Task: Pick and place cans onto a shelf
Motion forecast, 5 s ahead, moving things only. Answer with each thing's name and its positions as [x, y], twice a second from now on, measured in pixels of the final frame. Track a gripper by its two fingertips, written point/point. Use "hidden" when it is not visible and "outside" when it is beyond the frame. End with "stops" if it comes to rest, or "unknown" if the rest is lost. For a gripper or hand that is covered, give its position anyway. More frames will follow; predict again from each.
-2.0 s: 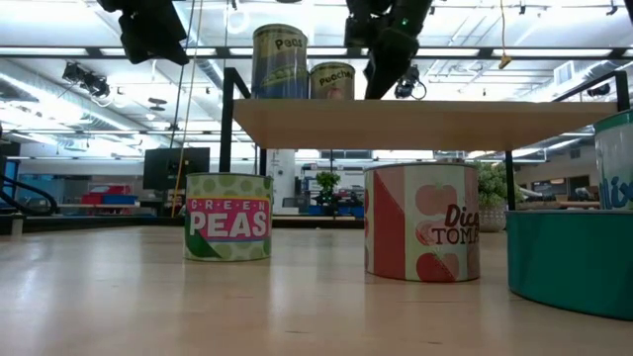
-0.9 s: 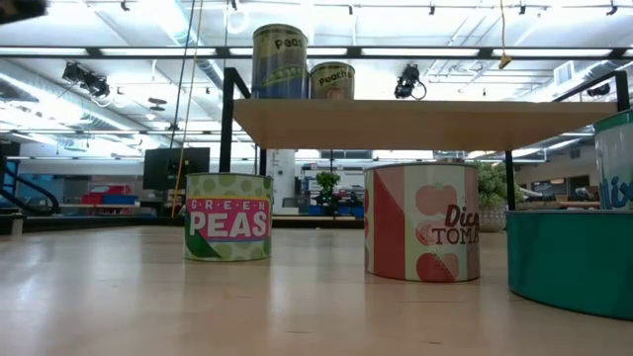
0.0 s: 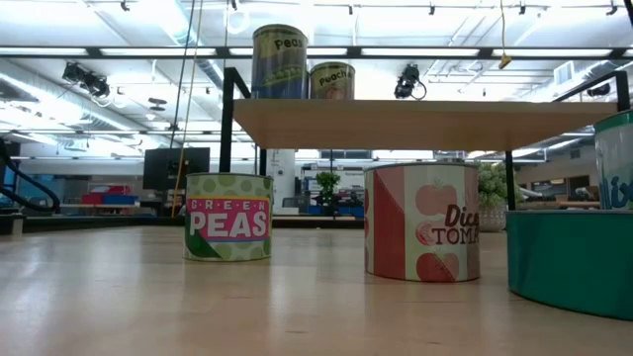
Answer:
green oranges can: hidden [40, 161] [260, 174] [271, 175] stops
robot's left gripper: outside outside [188, 188]/[180, 154] [145, 135]/[120, 91] [84, 96]/[51, 50] [88, 61]/[56, 8] [96, 63]/[69, 12] [100, 60]/[75, 8] [100, 59]/[73, 8] [97, 65]/[70, 16] [92, 70]/[63, 21]
robot's right gripper: outside outside outside/[347, 13] outside/[300, 66] outside/[262, 67] [248, 30]/[260, 94] [260, 58]/[260, 108] [241, 44]/[242, 97] outside outside/[187, 36] [222, 86]/[237, 118]

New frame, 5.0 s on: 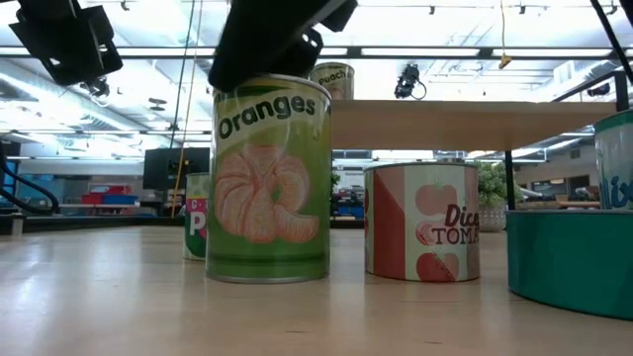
green oranges can: [269, 178] [276, 180] [289, 88] [313, 31] [334, 38] [336, 62] stops
robot's left gripper: [92, 70]/[63, 21] [91, 71]/[62, 23] [92, 54]/[62, 2] [110, 46]/outside [111, 47]/outside [105, 45]/outside [105, 45]/outside [95, 43]/outside [96, 44]/outside [102, 47]/outside [102, 46]/outside
robot's right gripper: [222, 86]/[237, 118] [263, 154]/[270, 168] [236, 27]/[256, 93] outside/[326, 32] [327, 16]/[331, 36] [328, 54]/[333, 71] [328, 56]/[336, 76] [325, 43]/[333, 61] [334, 4]/[343, 28] [374, 53]/[378, 63] [362, 80]/[372, 84]

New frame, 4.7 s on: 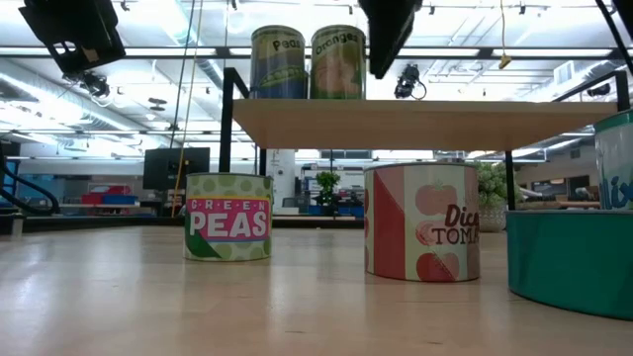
mixed vegetables can: [623, 183] [623, 183] [623, 183] [623, 183] [623, 183] [623, 183] [619, 153] [549, 40] [467, 30] [433, 60] [416, 67]
robot's left gripper: [102, 46]/outside [102, 46]/outside [105, 48]/outside [108, 47]/outside [108, 46]/outside [111, 48]/outside [135, 57]/[117, 14] [133, 55]/[114, 11] [144, 58]/[128, 17] [148, 57]/[134, 14] [148, 57]/[134, 14]
robot's right gripper: [373, 75]/[379, 79] [373, 80]/[380, 85] outside/[395, 28] [479, 38]/[484, 82] [583, 93]/[580, 144] outside outside outside/[536, 45] [490, 8]/[449, 40] [448, 57]/[418, 77] [437, 69]/[407, 87]

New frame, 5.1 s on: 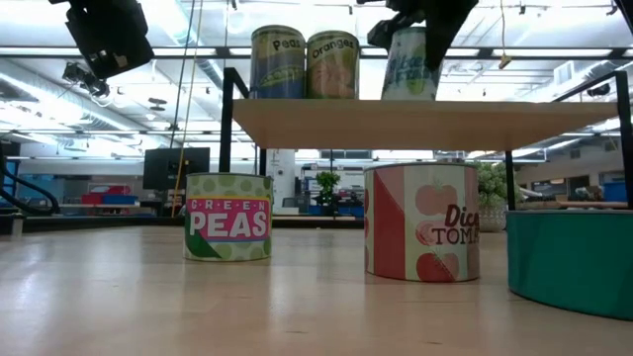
mixed vegetables can: [412, 67] [408, 70] [407, 71] [407, 71] [400, 72] [389, 74] stops
robot's left gripper: [148, 57]/[134, 14] [141, 52]/[125, 6] [136, 50]/[119, 3] [133, 50]/[113, 3] [136, 52]/[116, 5] [136, 52]/[117, 5] [124, 47]/outside [113, 80]/[79, 34] [83, 90]/[32, 28] [35, 85]/outside [34, 84]/outside
robot's right gripper: [432, 69]/[402, 87] [433, 82]/[399, 98] [435, 63]/[410, 78] [459, 66]/[452, 81] [420, 92]/[427, 99] [410, 91]/[417, 99] [431, 65]/[435, 81] outside/[440, 40] outside/[359, 30] [350, 78]/[345, 119] [424, 184]/[386, 194]

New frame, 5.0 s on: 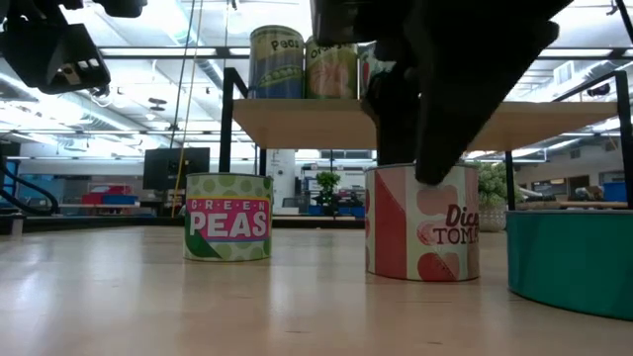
diced tomatoes can: [422, 222] [423, 222] hidden hidden hidden [416, 78] [435, 76] [458, 73] [459, 75] [455, 78] [452, 80]
robot's left gripper: [34, 84]/outside [41, 86]/outside [45, 86]/outside [61, 90]/[20, 39] stops
robot's right gripper: [424, 184]/[386, 194] [425, 233]/[390, 234] outside/[364, 69] outside [407, 24]/[415, 41] [404, 71]/[418, 85] [427, 98]/[442, 111] [455, 80]/[462, 97] [431, 70]/[442, 90] [440, 86]/[450, 105] [436, 91]/[446, 108]

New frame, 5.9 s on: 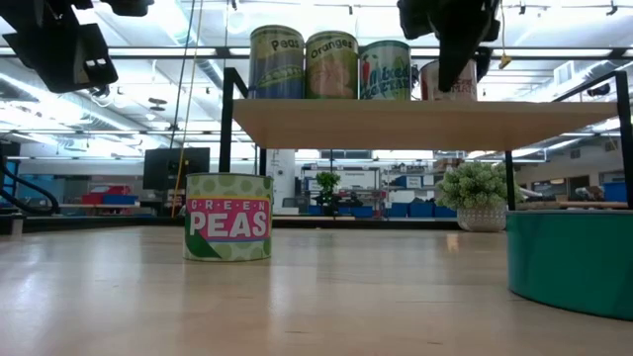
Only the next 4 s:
green peas can with pink label: [228, 217] [228, 217] [228, 217] [228, 217] [228, 217] [228, 217] [219, 218] [213, 218] [210, 219]
robot's left gripper: [64, 84]/[27, 30] [111, 100]/[78, 44] [162, 130]/[122, 88] [168, 201]/[129, 193] [182, 164]/[135, 142] [232, 177]/[202, 169] [217, 184]/[173, 163] [176, 119]/[118, 79] [54, 78]/outside
robot's right gripper: [442, 91]/[449, 113] [438, 48]/[447, 78] [476, 10]/[487, 48] outside/[469, 28] outside/[430, 23] outside/[418, 1] outside outside outside/[262, 22]

